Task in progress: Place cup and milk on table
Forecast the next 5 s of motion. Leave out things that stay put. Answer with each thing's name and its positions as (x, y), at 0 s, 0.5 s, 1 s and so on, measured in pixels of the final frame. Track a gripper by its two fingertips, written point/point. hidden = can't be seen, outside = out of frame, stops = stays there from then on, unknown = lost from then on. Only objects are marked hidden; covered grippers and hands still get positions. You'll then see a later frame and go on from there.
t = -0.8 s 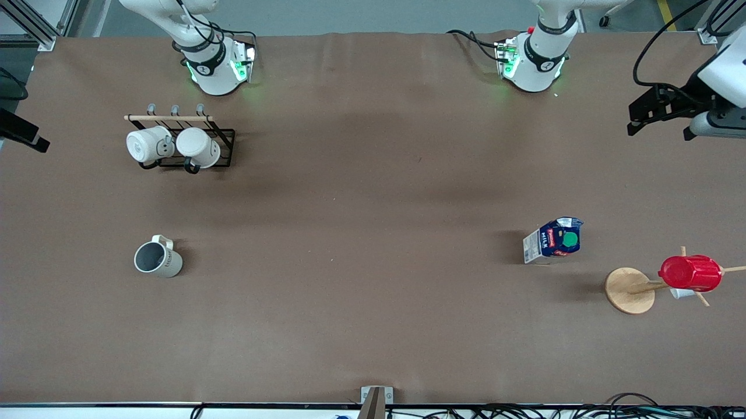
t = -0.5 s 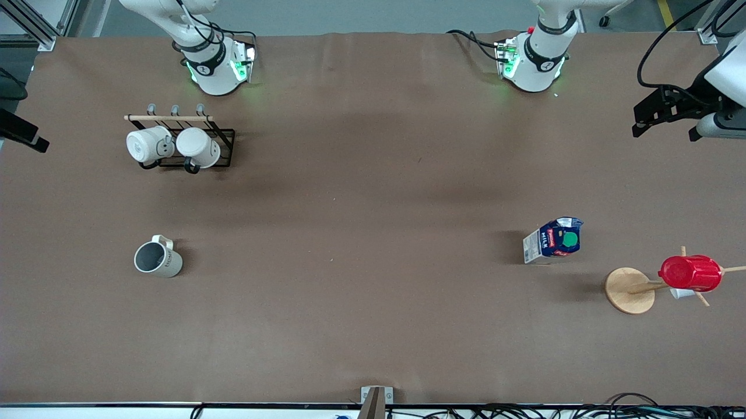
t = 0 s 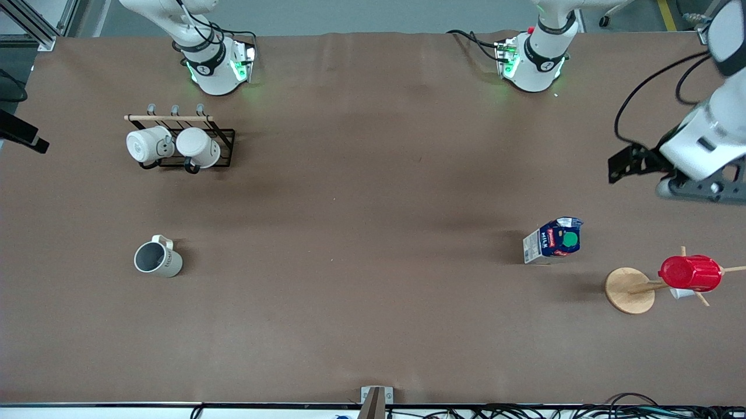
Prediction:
gray mug: (159, 257) (159, 257) (159, 257) (159, 257) (164, 256) (207, 250) (302, 235) (356, 228) (371, 229) stops
blue and white milk carton: (552, 241) (552, 241) (552, 241) (552, 241) (552, 242) (555, 247) (561, 262) (565, 276) (564, 284) (551, 285) (525, 281)
robot's left gripper: (611, 181)/(659, 186) (579, 223)/(619, 227) (564, 235)/(601, 238) (548, 236)/(583, 239) (549, 240)/(572, 241) (553, 244)/(565, 244) (566, 257)/(579, 258) (570, 275)/(582, 276) (569, 282)/(581, 283) (564, 285)/(576, 286) (527, 279)/(539, 280)
robot's right gripper: (0, 143)/(46, 149) (46, 222)/(85, 224) (96, 259)/(130, 259) (123, 260)/(152, 258) (140, 260)/(144, 260) (182, 255)/(183, 255) (290, 230)/(292, 230) (347, 226)/(348, 226) (358, 226)/(360, 226) (350, 226)/(369, 230) (270, 206)/(305, 222)

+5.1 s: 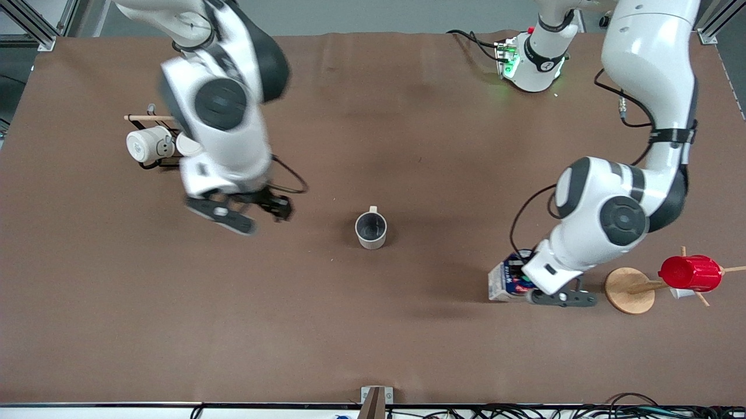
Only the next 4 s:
blue and white milk carton: (514, 277) (464, 258) hidden hidden hidden hidden hidden hidden (404, 219)
robot's left gripper: (514, 274)/(526, 275) (445, 245)/(456, 244) (413, 220)/(424, 220) (404, 217)/(415, 217) (399, 220)/(409, 219) (386, 220)/(408, 218) (419, 220)/(458, 214) (568, 204)/(615, 200) (608, 153)/(660, 155)
robot's right gripper: (235, 199)/(273, 216) (71, 166)/(118, 183) outside/(47, 153) stops

